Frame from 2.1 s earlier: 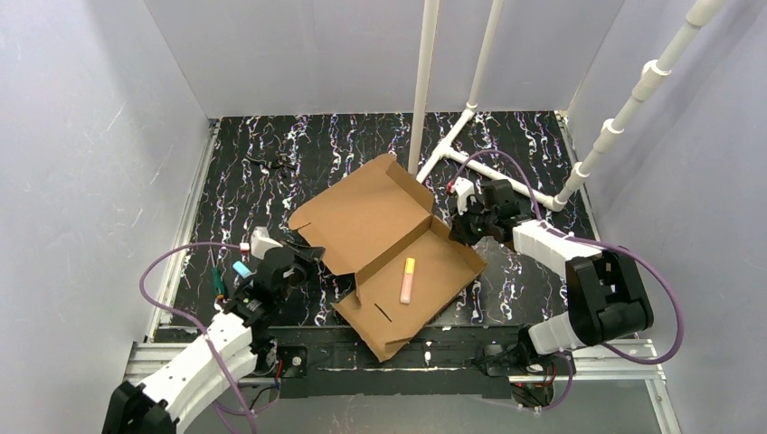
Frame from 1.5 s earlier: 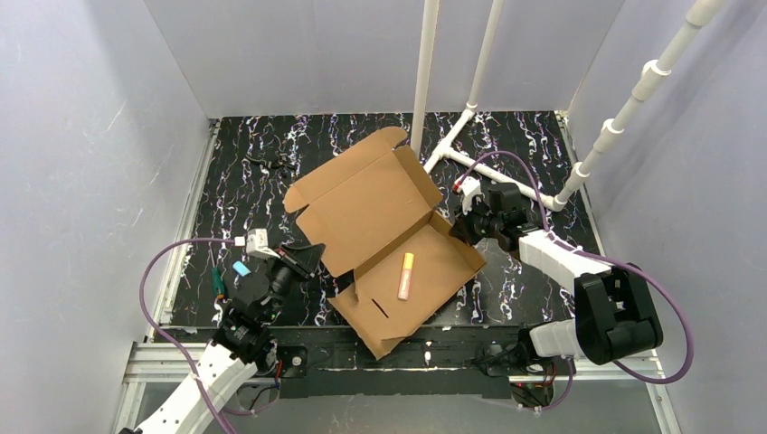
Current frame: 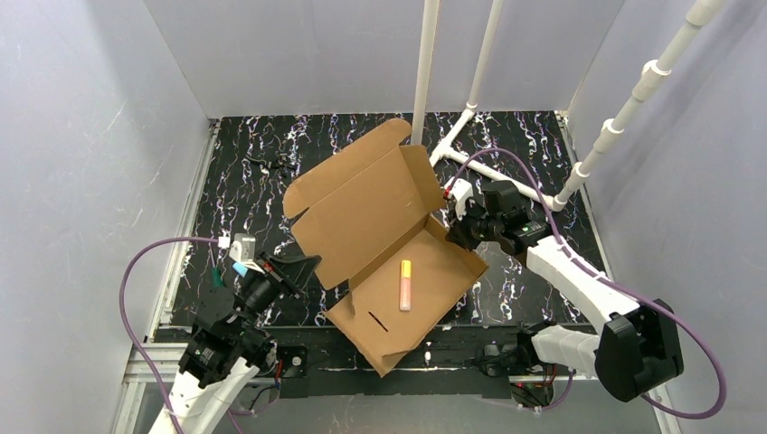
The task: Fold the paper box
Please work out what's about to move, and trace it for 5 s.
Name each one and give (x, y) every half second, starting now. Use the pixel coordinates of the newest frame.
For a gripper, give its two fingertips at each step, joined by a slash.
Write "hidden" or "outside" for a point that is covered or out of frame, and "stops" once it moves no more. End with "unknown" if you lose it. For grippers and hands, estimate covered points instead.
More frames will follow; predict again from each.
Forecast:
brown cardboard box: (383, 242) (386, 243) (407, 223) (411, 211) stops
orange highlighter with yellow cap: (405, 285) (410, 288) (418, 269) (421, 256) stops
robot's left gripper: (320, 254)/(321, 255) (318, 258)/(318, 258) (347, 224)/(347, 225) (358, 207)/(362, 208) (288, 216)/(322, 210) (271, 249)/(307, 240) (283, 258)/(316, 248) (283, 264)/(316, 256) (290, 268)/(322, 258) stops
robot's right gripper: (446, 236)/(446, 236) (451, 232)/(451, 232) (460, 224)/(461, 224) (469, 219)/(470, 219) (460, 213)/(484, 201) (461, 232)/(481, 213) (472, 246)/(488, 223) (491, 255)/(506, 233) (488, 254)/(503, 231) stops

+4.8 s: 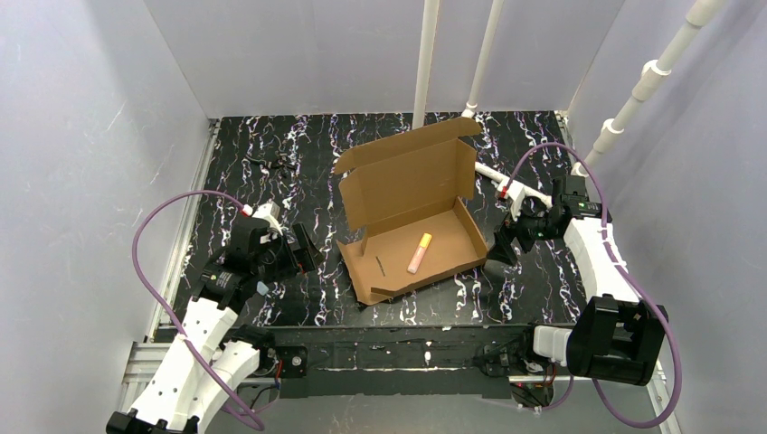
blue highlighter: (252, 279) (252, 279) (252, 279) (252, 279) (252, 279) (252, 279) (256, 270) (304, 263) (363, 257) (390, 253) (391, 250)
robot's left gripper: (293, 267)/(324, 257) (295, 269)/(326, 257) (289, 276)/(320, 262) (270, 256)/(307, 246) (252, 284)/(281, 261) (254, 291)/(269, 271) (260, 277)/(264, 272) (322, 250)/(327, 249) (369, 273)/(374, 274) (388, 246)/(411, 254) (338, 257)/(371, 265)

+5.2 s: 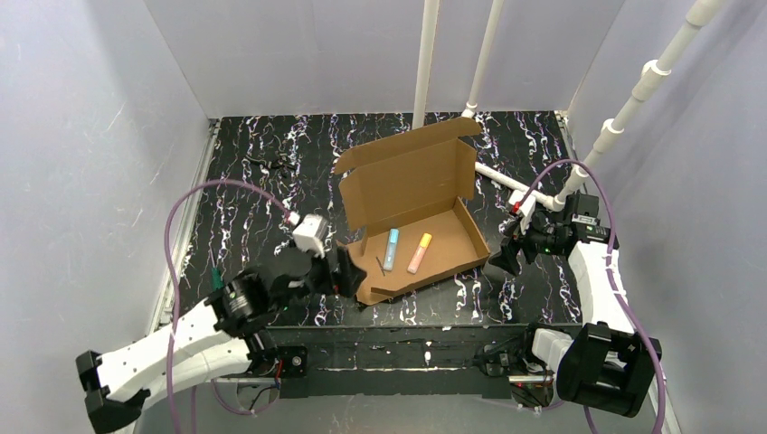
robot's left gripper: (334, 263)/(366, 271) (322, 285)/(351, 288) (329, 291)/(358, 290) (335, 295)/(361, 290) (343, 294)/(367, 288) (348, 299)/(370, 291) (351, 300)/(373, 292) (349, 304)/(372, 293) (352, 293)/(377, 286) (344, 289)/(369, 282) (353, 281)/(367, 277)
robot's right gripper: (489, 259)/(504, 234) (494, 267)/(509, 243) (493, 264)/(507, 241) (490, 262)/(504, 238) (489, 263)/(504, 239) (489, 263)/(504, 239) (489, 263)/(504, 238) (489, 263)/(504, 238) (490, 263)/(505, 238) (486, 239)/(501, 228) (472, 237)/(483, 230)

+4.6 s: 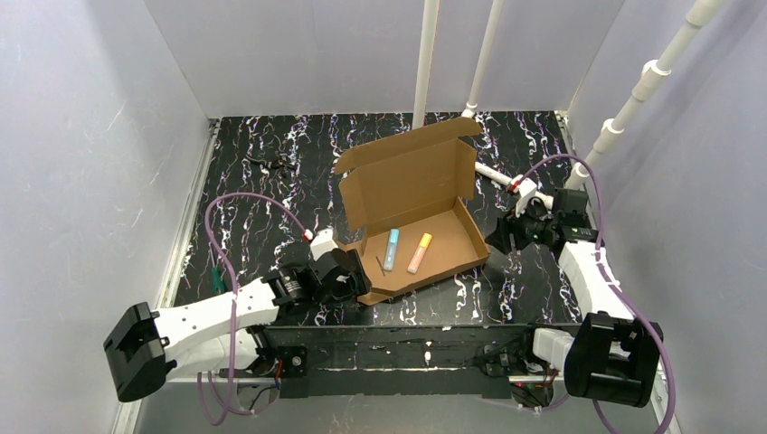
orange highlighter with yellow cap: (419, 254) (419, 254) (417, 253) (414, 252) (412, 252) (410, 252) (408, 257) (406, 262) (407, 265) (406, 267) (403, 269)
blue highlighter: (391, 249) (391, 249) (389, 248) (387, 247) (385, 246) (383, 246) hidden hidden (380, 260) stops
robot's left gripper: (345, 289)/(369, 282) (353, 281)/(366, 277) (354, 275)/(355, 275) (356, 268)/(357, 268) (370, 261)/(371, 261) (387, 251)/(388, 251) (391, 258)/(401, 258) (354, 267)/(375, 267) (349, 289)/(378, 282) (357, 281)/(386, 268) (352, 277)/(372, 270)
robot's right gripper: (486, 238)/(500, 227) (471, 236)/(482, 230) (471, 231)/(476, 228) (469, 228)/(469, 228) (466, 228)/(466, 228) (463, 230)/(465, 230) (461, 234)/(463, 233) stops

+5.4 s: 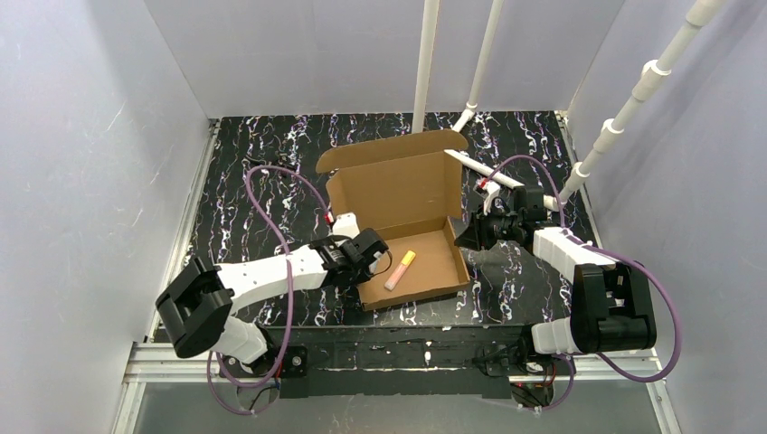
orange highlighter with yellow cap: (400, 271) (403, 272) (399, 277) (400, 279) (400, 280) (400, 282) (398, 284) (395, 288) (394, 287) (390, 285) (388, 279)
blue highlighter: (373, 265) (374, 264) (373, 265) (374, 265) hidden hidden hidden (394, 274) (402, 270) (401, 267) (398, 261)
robot's left gripper: (357, 273)/(361, 272) (357, 273)/(361, 272) (354, 274)/(358, 273) (355, 275)/(359, 274) (357, 276)/(360, 276) (354, 278)/(357, 277) (352, 279)/(356, 278) (346, 277)/(352, 276) (344, 278)/(354, 278) (339, 276)/(341, 276) (333, 265)/(354, 262)
robot's right gripper: (455, 241)/(458, 239) (453, 246)/(460, 240) (466, 255)/(478, 227) (434, 289)/(418, 257) (382, 273)/(370, 254) (381, 270)/(372, 254) (384, 269)/(379, 261) (416, 270)/(410, 260) (415, 270)/(408, 248) (440, 271)/(437, 247) (451, 273)/(455, 246)

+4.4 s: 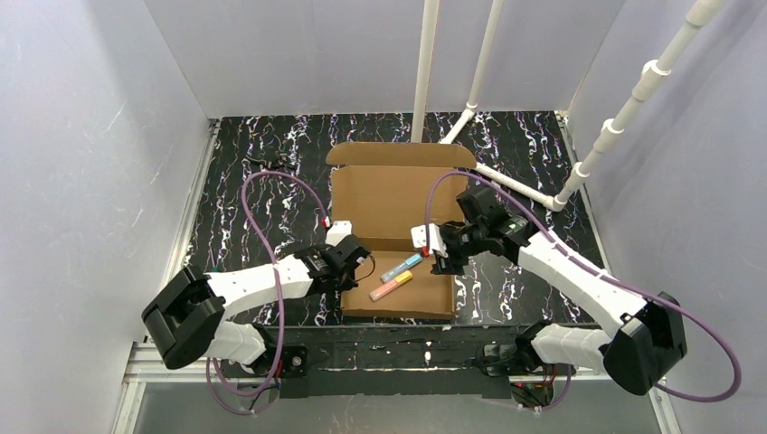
brown cardboard box: (399, 229) (394, 222) (393, 221) stops
blue highlighter: (401, 267) (399, 262) (398, 260) stops
robot's left gripper: (344, 279)/(346, 279) (334, 272)/(353, 271) (332, 267)/(349, 265) (342, 263)/(344, 262) (333, 275)/(360, 269) (342, 282)/(344, 282) (328, 264)/(361, 263) (302, 238)/(332, 229) (300, 208)/(315, 198) (309, 204)/(320, 197) (330, 195)/(330, 194)
robot's right gripper: (431, 271)/(426, 248) (451, 271)/(454, 244) (452, 271)/(456, 244) (452, 271)/(456, 244) (452, 272)/(457, 245) (454, 273)/(459, 246) (458, 270)/(465, 242) (456, 265)/(465, 240) (458, 219)/(470, 201) (442, 191)/(453, 179) (447, 177)/(447, 177)

